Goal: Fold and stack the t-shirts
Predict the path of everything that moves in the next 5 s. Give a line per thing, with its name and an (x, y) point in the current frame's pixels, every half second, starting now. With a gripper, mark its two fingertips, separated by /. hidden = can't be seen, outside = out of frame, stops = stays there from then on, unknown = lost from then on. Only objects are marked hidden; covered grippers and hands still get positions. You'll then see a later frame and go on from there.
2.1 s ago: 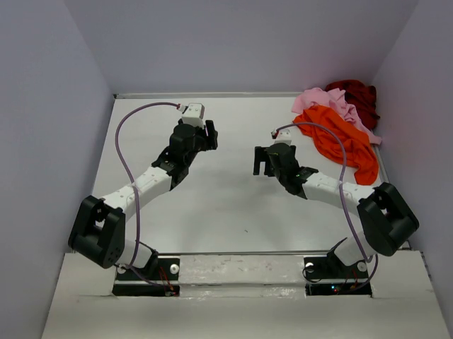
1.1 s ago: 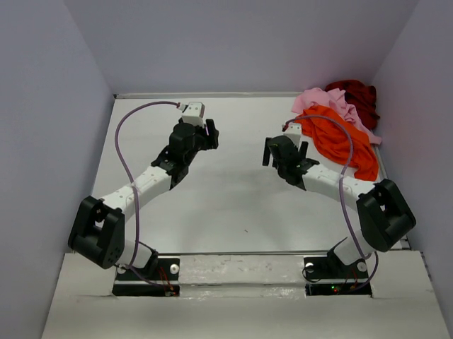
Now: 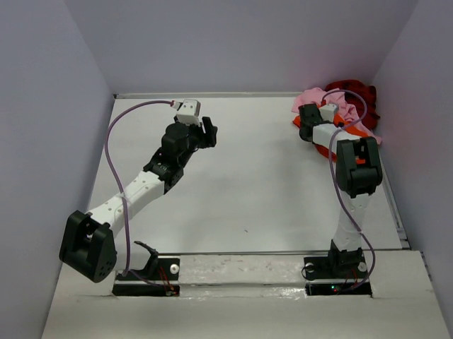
orange t-shirt: (338, 139) (329, 140) (306, 145) (242, 161) (220, 165) (246, 167) (263, 167) stops
left gripper: (214, 145)/(204, 147) (215, 146)/(204, 147) (213, 144)/(202, 146) (201, 137)/(190, 140) (191, 133)/(180, 138) (193, 133)/(181, 138) (196, 135)/(185, 139) (197, 136)/(186, 140) stops
right gripper: (306, 138)/(309, 140) (297, 135)/(300, 137) (279, 133)/(282, 135) (240, 136)/(243, 137) (241, 139)/(243, 139) (255, 158)/(259, 159) (251, 180)/(259, 180) (241, 206)/(251, 202) (237, 206)/(245, 203) (243, 205)/(246, 204) (247, 200)/(250, 199)

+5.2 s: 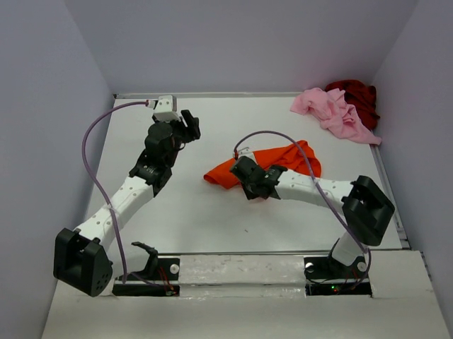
orange t-shirt: (264, 168) (256, 174) (253, 177) (254, 176) (256, 175) (256, 175) (255, 176) (254, 176) (254, 176) (254, 175) (244, 175)
left gripper: (199, 138)/(188, 141) (206, 140)/(195, 143) (225, 157)/(214, 159) (237, 176)/(225, 178) (235, 187)/(224, 189) (234, 193)/(223, 195) (231, 192)/(221, 194) (226, 190)/(221, 191) (224, 189)/(222, 190) (220, 178)/(218, 180) (200, 157)/(198, 159)
right gripper: (248, 198)/(251, 198) (255, 170)/(258, 170) (264, 163)/(267, 164) (271, 158)/(273, 159) (275, 154)/(277, 156) (274, 155)/(276, 156) (274, 156)/(276, 157) (273, 156)/(275, 158) (273, 156)/(275, 158) (274, 156)/(276, 157) (288, 162)/(290, 164)

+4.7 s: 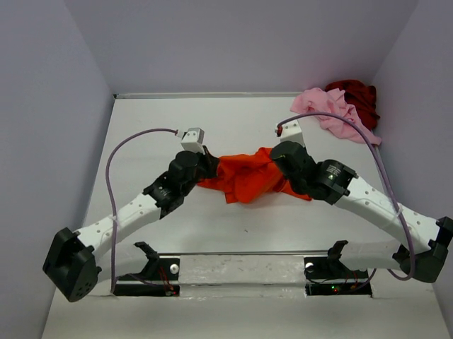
orange t-shirt: (254, 175) (237, 175) (219, 175) (209, 180) (214, 183) (222, 189) (224, 191) (225, 191) (225, 191) (225, 191) (227, 187)
left gripper: (217, 170)/(215, 172) (188, 147)/(187, 149) (165, 124)/(164, 127) (169, 115)/(168, 117) (171, 112)/(169, 115) (171, 124)/(169, 126) (174, 130)/(172, 132) (176, 133)/(174, 135) (176, 132)/(175, 134) (176, 131)/(174, 134) (169, 132)/(168, 134)
right gripper: (275, 155)/(277, 157) (296, 165)/(298, 166) (305, 165)/(307, 167) (293, 203)/(297, 204) (274, 195)/(285, 195) (262, 173)/(272, 173) (259, 174)/(270, 174) (260, 172)/(268, 173) (265, 169)/(268, 170) (263, 167)/(266, 168) (279, 159)/(282, 160)

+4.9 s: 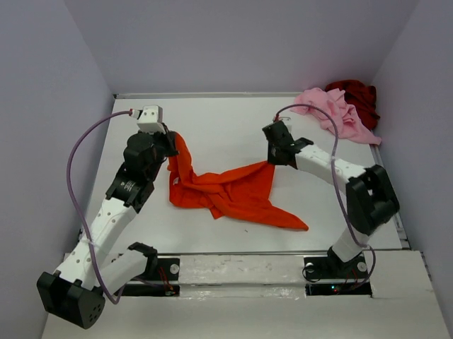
orange t-shirt: (226, 189) (230, 177) (246, 178) (237, 197) (229, 184) (227, 141) (225, 125) (223, 133) (230, 127) (245, 119) (239, 157)
left gripper: (175, 133)/(173, 135) (146, 127)/(145, 129) (116, 137)/(114, 139) (121, 119)/(120, 121) (122, 109)/(121, 111) (113, 112)/(112, 114) (120, 100)/(118, 102) (140, 73)/(139, 76) (130, 64)/(128, 66) (96, 76)/(94, 78) (142, 62)/(141, 64)
right gripper: (270, 162)/(273, 163) (317, 145)/(319, 147) (386, 143)/(388, 145) (365, 130)/(366, 132) (351, 117)/(352, 119) (358, 110)/(360, 112) (348, 95)/(349, 97) (322, 74)/(323, 77) (343, 63)/(345, 65) (400, 68)/(402, 70) (333, 70)/(334, 73)

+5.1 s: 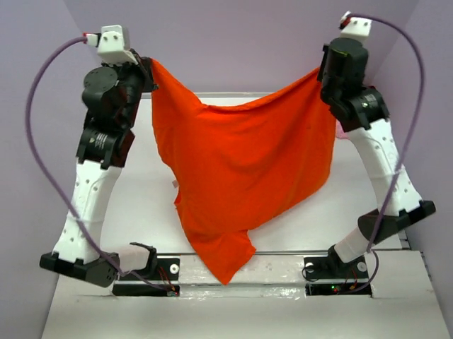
orange t-shirt: (237, 165) (234, 163) (234, 162) (234, 164) (233, 169) (233, 170) (226, 154) (222, 158) (217, 162) (210, 165) (204, 168)
left gripper: (151, 59)/(150, 61) (172, 107)/(171, 109) (177, 106)/(175, 108) (178, 106)/(176, 108) (178, 122)/(176, 125) (175, 127)/(174, 129) (122, 109)/(121, 111) (99, 62)/(98, 63) (98, 34)/(96, 35) (113, 24)/(111, 26) (128, 15)/(126, 16)
right gripper: (319, 71)/(320, 73) (291, 110)/(293, 112) (285, 116)/(288, 117) (296, 124)/(298, 125) (299, 141)/(301, 143) (300, 146)/(302, 147) (352, 110)/(354, 112) (359, 97)/(360, 100) (357, 97)/(359, 99) (352, 104)/(353, 107) (346, 112)/(348, 114)

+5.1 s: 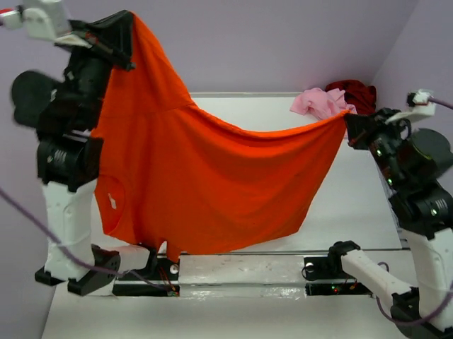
orange t-shirt: (202, 169) (234, 165) (229, 154) (229, 153) (224, 147) (214, 144) (220, 154) (226, 162) (226, 161) (225, 162) (224, 165)
left gripper: (132, 12)/(130, 13) (171, 77)/(169, 79) (177, 92)/(176, 94) (177, 94)/(176, 96) (148, 65)/(146, 67) (104, 45)/(102, 46) (139, 59)/(137, 61) (172, 78)/(171, 80) (173, 93)/(172, 95) (173, 104)/(171, 106) (171, 105)/(169, 107)
right gripper: (345, 114)/(346, 117) (295, 119)/(297, 121) (283, 122)/(286, 123) (289, 116)/(291, 117) (314, 106)/(316, 108) (352, 92)/(354, 94) (321, 104)/(323, 106) (291, 116)/(293, 118) (292, 119)/(294, 121) (294, 123)/(296, 125) (296, 129)/(298, 131)

